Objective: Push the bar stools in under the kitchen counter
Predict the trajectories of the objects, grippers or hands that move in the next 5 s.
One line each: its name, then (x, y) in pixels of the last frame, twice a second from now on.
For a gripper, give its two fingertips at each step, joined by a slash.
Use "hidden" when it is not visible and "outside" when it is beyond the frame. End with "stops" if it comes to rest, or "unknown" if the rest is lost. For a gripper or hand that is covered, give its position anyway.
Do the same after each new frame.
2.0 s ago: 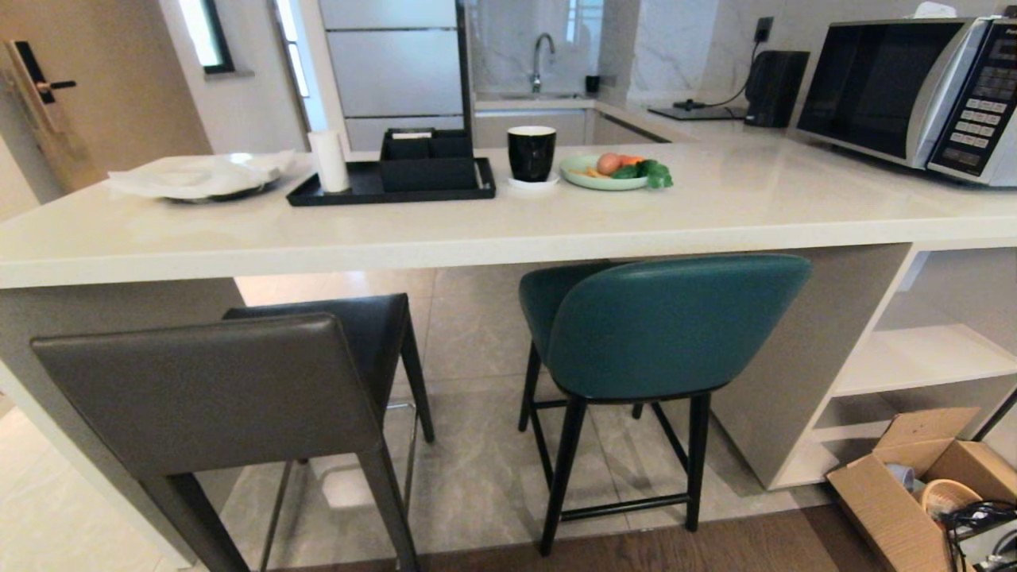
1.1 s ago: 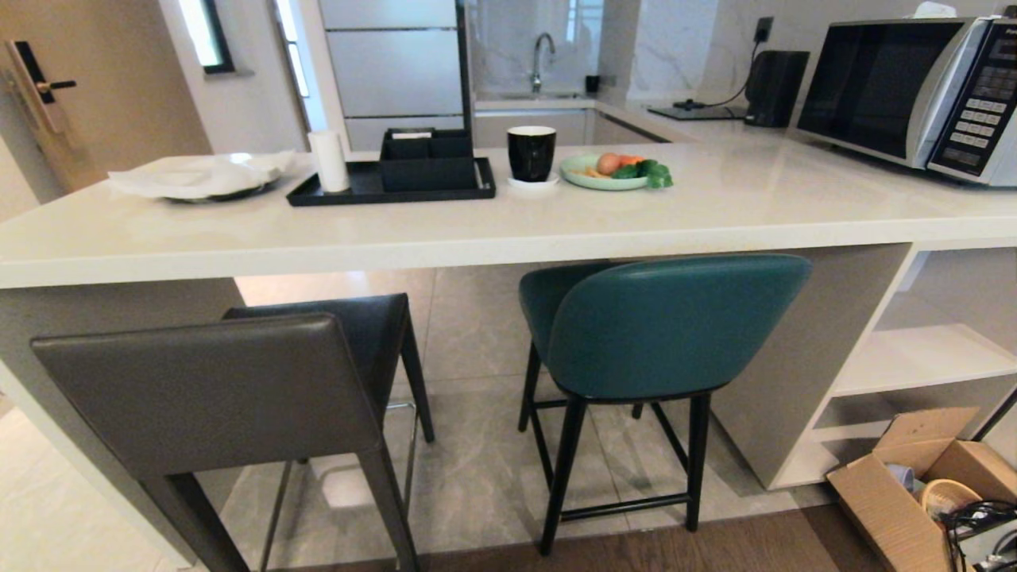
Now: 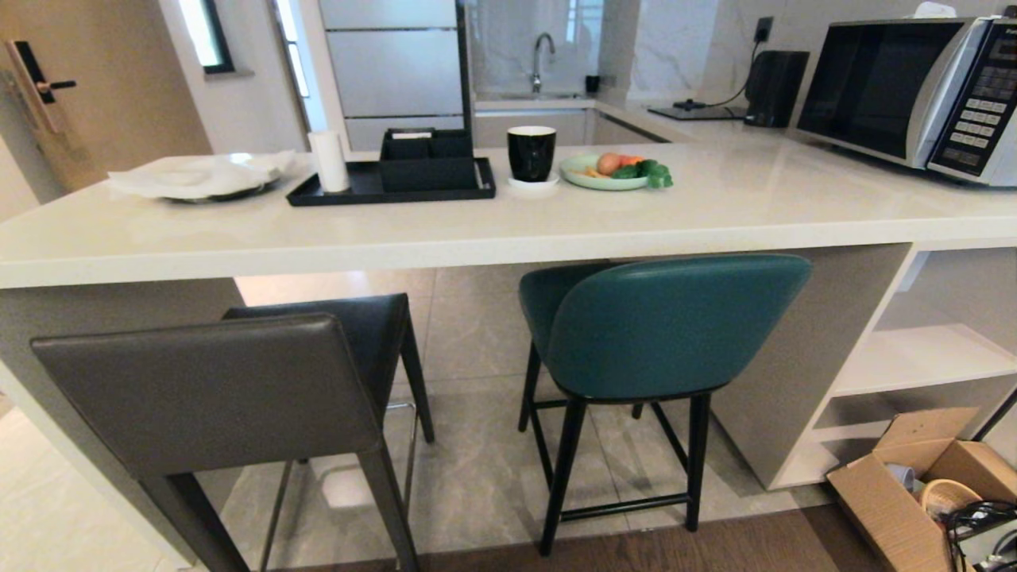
gray leather bar stool: (248, 416) (248, 416) (250, 416) (268, 416) (314, 416) (342, 416) stops

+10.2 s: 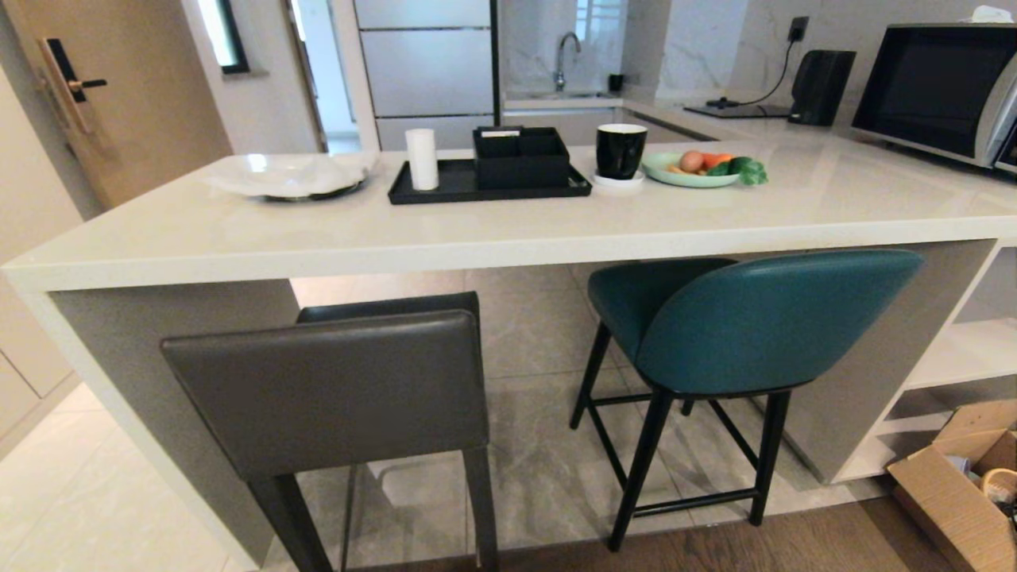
gray leather bar stool: (342, 416) (344, 416) (346, 416) (399, 407) (464, 397) (478, 396) stops
robot's left gripper: outside outside outside outside outside outside outside (27, 362)/(30, 362) outside outside outside

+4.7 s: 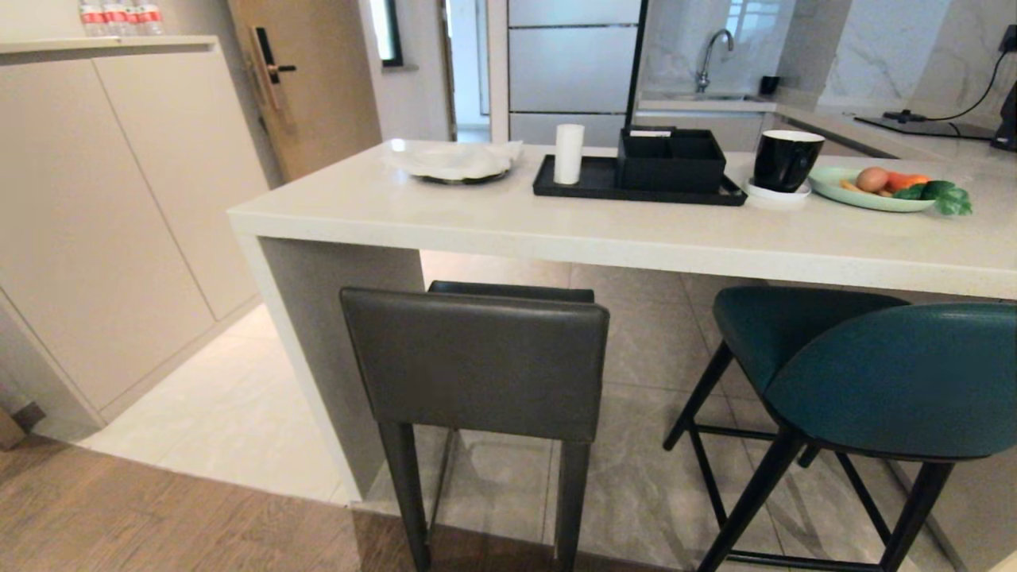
robot's left gripper: outside outside (93, 414)/(95, 414) (186, 392)/(187, 392) (252, 344)/(254, 344) (292, 334)/(293, 335) (304, 328)/(314, 346) (326, 319)/(333, 354) (341, 310)/(348, 349) (359, 310)/(363, 347) (371, 312)/(373, 350)
robot's right gripper: outside outside (816, 411)/(817, 410) (652, 433)/(653, 432) (629, 397)/(630, 396) (630, 411)/(638, 408) (584, 393)/(621, 382) (578, 403)/(614, 383) (594, 376)/(628, 352) (562, 360)/(593, 335) (538, 371)/(570, 343)

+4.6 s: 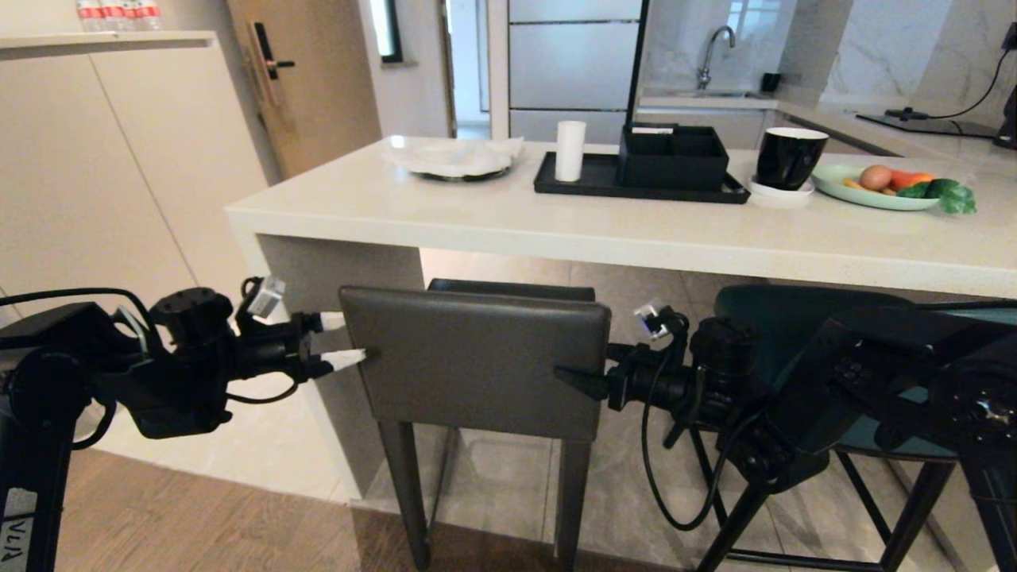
gray leather bar stool: (478, 396) (473, 397) (468, 399) (467, 399) (468, 399) (463, 402) (456, 407) (455, 410) (450, 416) (444, 421) (442, 424)
robot's left gripper: (362, 310)/(365, 347) (370, 312)/(373, 349) (371, 309)/(373, 347) (374, 312)/(376, 350) (376, 311)/(377, 349) (376, 316)/(377, 355) (354, 317)/(349, 359) (355, 324)/(348, 366) (365, 346)/(354, 384) stops
robot's right gripper: (557, 361)/(588, 335) (534, 374)/(566, 344) (524, 380)/(556, 348) (525, 379)/(558, 348) (525, 378)/(559, 346) (527, 377)/(561, 346) (502, 399)/(539, 362) (495, 403)/(533, 366) (497, 403)/(537, 367) (491, 418)/(532, 378) (471, 450)/(513, 400)

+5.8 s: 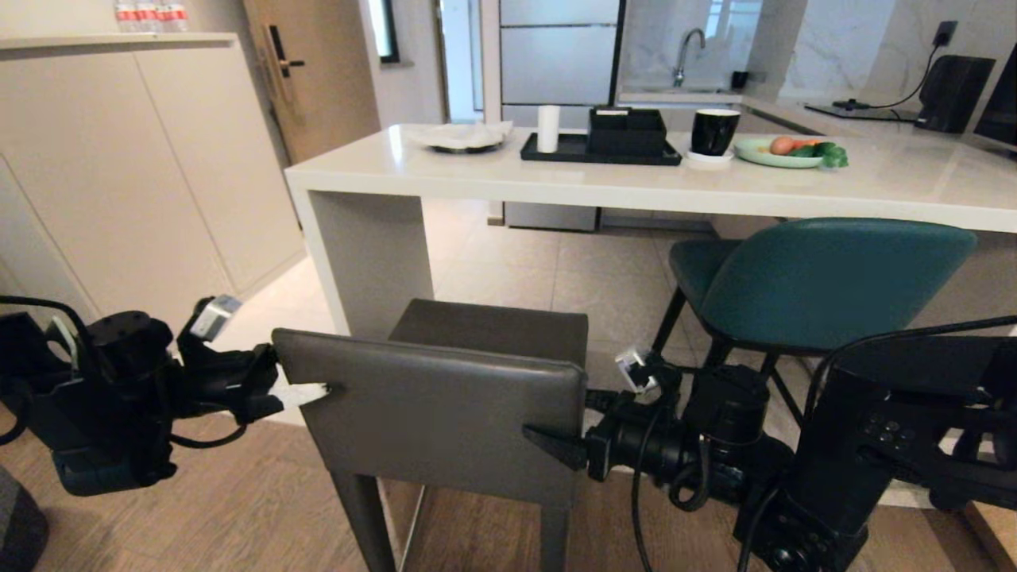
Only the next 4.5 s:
robot's left gripper: (337, 344)/(322, 384) (286, 344)/(278, 379) (275, 297)/(314, 309) (180, 237)/(262, 226) (30, 214)/(129, 205) outside outside outside outside outside
robot's right gripper: (520, 421)/(560, 380) (570, 410)/(610, 376) (693, 299)/(755, 291) (841, 242)/(945, 245) outside outside outside outside outside outside

